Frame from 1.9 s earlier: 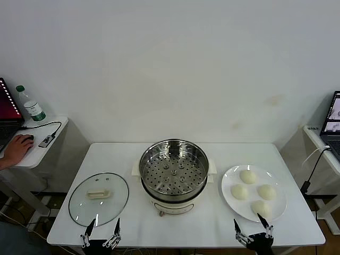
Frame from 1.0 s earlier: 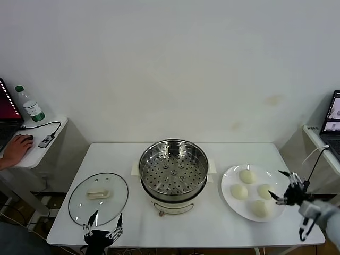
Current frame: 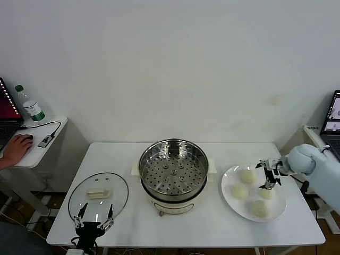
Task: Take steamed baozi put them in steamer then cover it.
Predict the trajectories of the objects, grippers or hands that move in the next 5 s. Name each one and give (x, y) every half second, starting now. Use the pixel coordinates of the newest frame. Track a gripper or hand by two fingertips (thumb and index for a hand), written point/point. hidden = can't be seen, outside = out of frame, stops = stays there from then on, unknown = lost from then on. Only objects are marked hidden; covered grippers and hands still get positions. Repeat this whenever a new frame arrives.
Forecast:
white baozi: (248, 177) (248, 177) (247, 176) (248, 175) (248, 167) (224, 146) (195, 141) (181, 148) (171, 153) stops
human hand: (11, 142)/(21, 135) (11, 142)/(21, 135) (11, 142)/(20, 135) (11, 142)/(20, 135) (11, 142)/(21, 135) (11, 142)/(21, 135) (11, 142)/(21, 134) (10, 142)/(20, 134) (6, 145)/(15, 137) (1, 149)/(8, 142) outside
robot's left gripper: (87, 204)/(112, 206) (83, 203)/(108, 205) (82, 203)/(107, 205) (81, 203)/(106, 204) (83, 203)/(108, 205) (83, 200)/(107, 202) (79, 200)/(104, 201) (77, 200)/(102, 200) (75, 198)/(100, 198) (76, 196)/(102, 196) (78, 193)/(103, 195)
robot's right gripper: (257, 170)/(260, 189) (251, 168)/(254, 185) (249, 170)/(251, 184) (249, 171)/(251, 182) (255, 157)/(257, 169) (220, 133)/(224, 146) (181, 140)/(189, 152) (168, 149)/(180, 156) (165, 153)/(181, 159) (177, 141)/(194, 152) (224, 141)/(235, 160)

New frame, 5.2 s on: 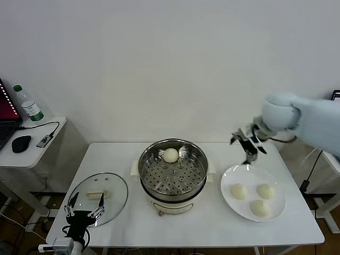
white baozi: (239, 191) (239, 191) (239, 191) (239, 191) (239, 189) (234, 174) (218, 144) (173, 154) (159, 166) (156, 170) (156, 170)
robot's left gripper: (79, 194)/(103, 195) (77, 195)/(101, 195) (74, 196)/(99, 196) (74, 196)/(99, 196) (73, 195)/(98, 196) (72, 194)/(98, 195) (73, 192)/(98, 192) (72, 193)/(97, 192) (72, 192)/(97, 192) (73, 191)/(98, 191) (76, 190)/(100, 190)
robot's right gripper: (238, 151)/(247, 171) (248, 174)/(255, 194) (244, 183)/(250, 202) (239, 183)/(244, 201) (238, 186)/(241, 198) (241, 169)/(244, 182) (213, 138)/(215, 153) (173, 151)/(174, 165) (159, 164)/(159, 178) (160, 157)/(160, 176) (195, 146)/(199, 166)

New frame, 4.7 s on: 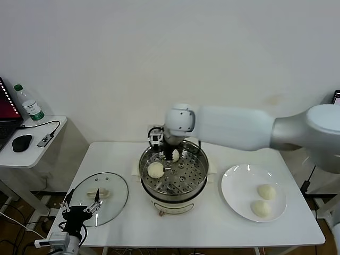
white baozi: (261, 208) (261, 208) (261, 208) (261, 208) (261, 208) (261, 207) (257, 185) (237, 152) (197, 156) (176, 172) (173, 180)
human hand: outside outside outside outside outside outside outside (4, 134)/(7, 121) (9, 140)/(17, 131) (10, 141)/(19, 134) (10, 141)/(20, 134)
robot's left gripper: (74, 190)/(99, 190) (77, 190)/(102, 190) (80, 192)/(105, 193) (80, 195)/(104, 195) (78, 195)/(103, 196) (78, 195)/(102, 195) (78, 194)/(103, 194) (79, 192)/(103, 192) (77, 191)/(102, 191) (75, 191)/(100, 191) (74, 192)/(99, 191)
robot's right gripper: (167, 152)/(169, 171) (218, 150)/(224, 170) (259, 175)/(266, 196) (266, 194)/(273, 215) (262, 200)/(268, 220) (262, 203)/(266, 218) (261, 182)/(264, 196) (236, 143)/(239, 157) (191, 151)/(199, 164) (171, 170)/(183, 180) (169, 179)/(183, 185)

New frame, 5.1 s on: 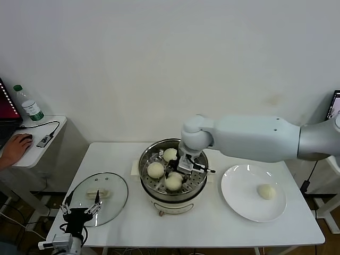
white baozi: (266, 192) (266, 192) (266, 192) (266, 192) (266, 192) (266, 192) (266, 191) (265, 189) (240, 171) (216, 152) (195, 153)
robot's right gripper: (168, 181)/(183, 186) (170, 173)/(191, 180) (211, 154)/(228, 170) (258, 167)/(267, 187) (275, 180)/(282, 200) (273, 184)/(278, 202) (270, 185)/(273, 202) (269, 186)/(272, 198) (264, 163)/(267, 175) (224, 137)/(226, 150) (194, 148)/(195, 161)

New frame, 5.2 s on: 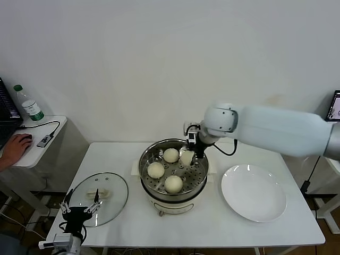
white baozi: (188, 158) (186, 166) stops
robot's left gripper: (73, 190)/(98, 190) (72, 191)/(97, 191) (72, 191)/(97, 191) (74, 192)/(99, 192) (80, 194)/(104, 195) (77, 191)/(99, 197) (86, 192)/(97, 204) (90, 184)/(95, 196) (92, 177)/(96, 189) (95, 175)/(98, 186) (96, 180)/(97, 184)
robot's right gripper: (193, 153)/(193, 166) (192, 161)/(192, 174) (192, 152)/(192, 171) (201, 142)/(194, 162) (211, 129)/(194, 144) (282, 171)/(259, 175) (323, 200)/(296, 195) outside/(311, 206) outside/(312, 210) (338, 220)/(309, 211) (333, 219)/(305, 211)

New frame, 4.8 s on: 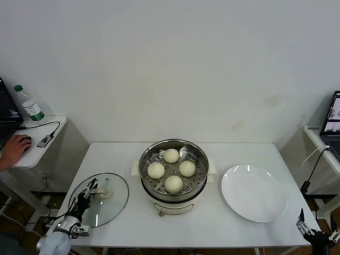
glass lid with cream handle: (98, 199) (92, 194) (90, 181) (120, 173) (150, 164) (172, 161) (174, 165) stops
robot's left gripper: (96, 179)/(98, 186) (92, 179)/(92, 180) (80, 160)/(81, 162) (108, 142)/(108, 144) (150, 136)/(151, 137) (171, 139)/(171, 141) (175, 143)/(175, 144) (175, 145)/(175, 147) (175, 145)/(175, 147) (172, 142)/(173, 153) (159, 153)/(168, 170)
robot's right gripper: (336, 220)/(307, 212) (329, 216)/(300, 210) (315, 211)/(288, 208) (293, 208)/(268, 206) (279, 206)/(256, 205) (275, 207)/(251, 208) (272, 208)/(249, 209) (270, 209)/(248, 209) (269, 209)/(246, 210) (268, 209)/(245, 210) (266, 210)/(243, 211)

